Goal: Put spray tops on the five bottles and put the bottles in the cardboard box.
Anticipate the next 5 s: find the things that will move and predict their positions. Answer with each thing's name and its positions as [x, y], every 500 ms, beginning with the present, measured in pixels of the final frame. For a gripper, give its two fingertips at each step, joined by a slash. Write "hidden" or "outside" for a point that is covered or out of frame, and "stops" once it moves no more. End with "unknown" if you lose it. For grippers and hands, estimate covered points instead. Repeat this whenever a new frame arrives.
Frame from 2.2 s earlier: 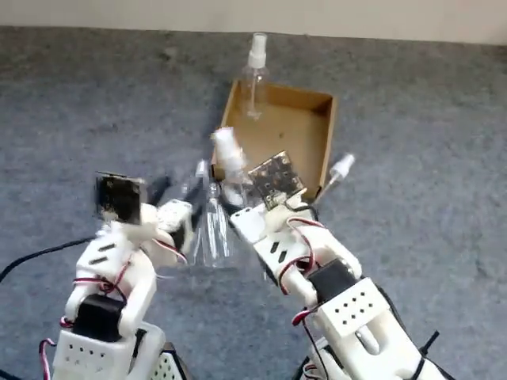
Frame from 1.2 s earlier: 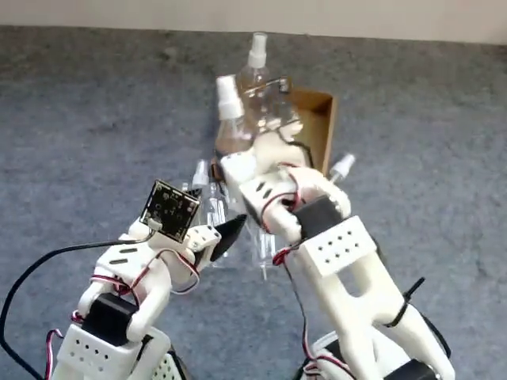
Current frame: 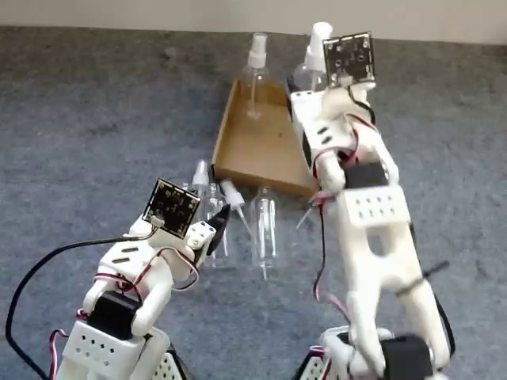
white spray top with tube: [315, 62] [311, 71] [306, 72] [305, 71] [307, 71] [316, 72] [318, 68] [318, 68] [318, 68] hidden hidden
right gripper: [289, 77]/[328, 76] [291, 87]/[323, 84] [287, 85]/[319, 83] [286, 85]/[318, 82] [286, 84]/[320, 82] [289, 83]/[325, 82] [289, 82]/[328, 82] [289, 82]/[328, 82] [289, 82]/[327, 82] [287, 87]/[324, 84] [285, 91]/[321, 85]

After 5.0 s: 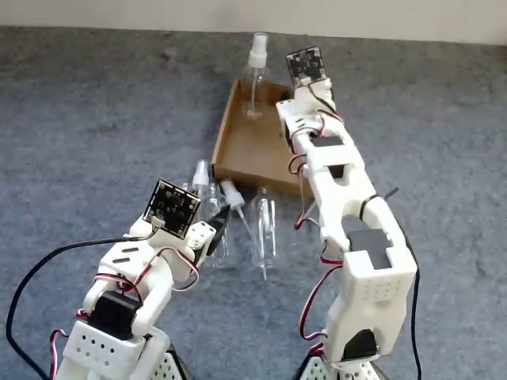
clear plastic bottle: hidden hidden hidden [326, 105] [390, 208] [428, 271] hidden [428, 271] [428, 271] hidden [428, 271]
white spray top with tube: hidden hidden hidden [325, 73] [387, 143] [418, 185] [415, 186] [410, 188] [411, 186] [411, 186] hidden
left gripper: [198, 191]/[230, 205] [198, 191]/[230, 205] [198, 191]/[230, 205] [198, 191]/[230, 205] [198, 191]/[230, 205] [198, 191]/[230, 205] [198, 191]/[230, 205] [199, 192]/[230, 205] [170, 195]/[199, 204] [127, 222]/[159, 227] [127, 222]/[158, 226]
right gripper: [285, 91]/[321, 85] [289, 86]/[324, 82] [292, 81]/[327, 78] [308, 92]/[342, 91] [376, 169]/[407, 173] [411, 226]/[441, 232] [406, 227]/[435, 228] [404, 224]/[434, 222] [411, 214]/[440, 218] [407, 161]/[434, 164] [399, 161]/[424, 165]

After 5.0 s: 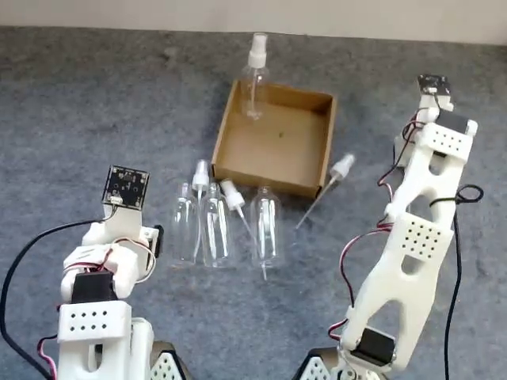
left gripper: [127, 222]/[158, 226] [117, 219]/[150, 222] [36, 207]/[70, 205] [23, 217]/[53, 212] [10, 228]/[37, 220] [20, 226]/[45, 220] [65, 209]/[90, 209] [110, 191]/[135, 198] [129, 185]/[151, 195] [130, 188]/[147, 197] [136, 190]/[151, 198]
right gripper: [399, 161]/[424, 165] [399, 142]/[415, 146] [333, 89]/[351, 90] [256, 133]/[273, 130] [179, 178]/[196, 169] [172, 210]/[190, 198] [271, 224]/[292, 209] [370, 238]/[393, 220] [409, 245]/[433, 228] [407, 249]/[432, 233] [412, 258]/[437, 244]

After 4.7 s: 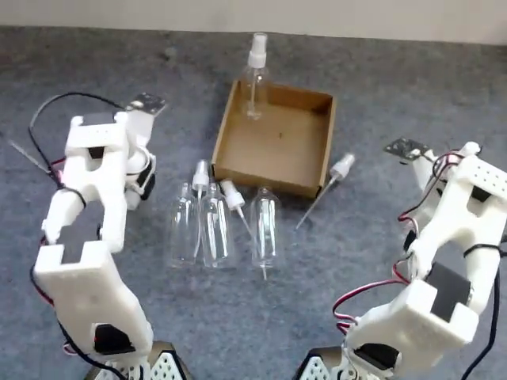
clear plastic bottle: [426, 269] [426, 267] [425, 268] [358, 254] [291, 241] [224, 228] [203, 250] [212, 241] [221, 232] [225, 227] [227, 225]
white spray top with tube: [121, 220] [127, 228] [136, 249] [121, 217] [105, 185] [90, 153] [105, 146] [150, 169] [195, 192] [213, 200] [215, 197]
left gripper: [130, 189]/[145, 197] [141, 199]/[156, 206] [155, 222]/[170, 228] [119, 187]/[138, 186] [82, 153]/[106, 145] [46, 118]/[74, 103] [60, 115]/[84, 98] [114, 139]/[137, 130] [167, 164]/[190, 163] [190, 173]/[213, 174] [191, 172]/[216, 172]
right gripper: [406, 250]/[432, 235] [409, 263]/[436, 248] [401, 275]/[433, 258] [336, 260]/[366, 243] [271, 246]/[299, 227] [207, 232]/[233, 211] [179, 254]/[208, 231] [189, 246]/[217, 224] [200, 238]/[227, 216] [204, 236]/[233, 213] [205, 237]/[236, 212]

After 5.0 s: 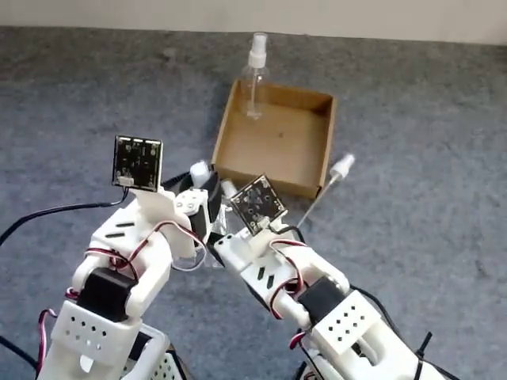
clear plastic bottle: [227, 226] [230, 212] [249, 163] [226, 153] [203, 164] [231, 158] [277, 122] [295, 106] [307, 95] stops
white spray top with tube: [215, 198] [215, 186] [237, 130] [215, 117] [195, 125] [230, 113] [281, 79] [300, 72] [313, 66] [314, 67] [314, 72]
left gripper: [192, 172]/[215, 171] [185, 180]/[221, 182] [168, 184]/[205, 187] [175, 185]/[221, 203] [186, 182]/[238, 215] [179, 176]/[229, 206] [165, 176]/[212, 190] [158, 173]/[186, 179] [154, 171]/[169, 173] stops
right gripper: [205, 237]/[235, 213] [209, 227]/[243, 202] [222, 163]/[261, 148] [199, 150]/[238, 136] [179, 159]/[218, 143] [208, 144]/[247, 132] [257, 107]/[295, 98] [278, 87]/[312, 85] [292, 72]/[325, 74] [293, 71]/[325, 73] [292, 78]/[324, 79]

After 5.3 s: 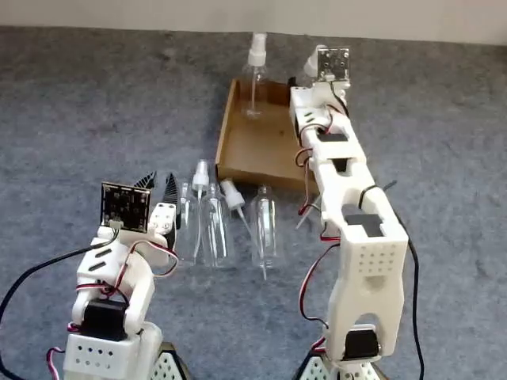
clear plastic bottle: [266, 228] [266, 228] [266, 228] [266, 228] [266, 228] [266, 228] [266, 228] [275, 226] [321, 218] [367, 211] [421, 231]
left gripper: [156, 171]/[171, 173] [156, 171]/[171, 173] [156, 171]/[171, 173] [156, 171]/[171, 173] [156, 171]/[171, 173] [156, 171]/[171, 173] [156, 171]/[171, 173] [157, 171]/[172, 173] [161, 171]/[177, 173] [165, 171]/[181, 174] [175, 165]/[191, 168]
right gripper: [292, 78]/[325, 79] [293, 81]/[331, 84] [296, 81]/[334, 84] [299, 67]/[338, 71] [303, 57]/[343, 59] [299, 65]/[339, 65] [264, 146]/[299, 139] [247, 213]/[278, 201] [299, 227]/[331, 219] [351, 241]/[384, 236] [402, 257]/[434, 260]

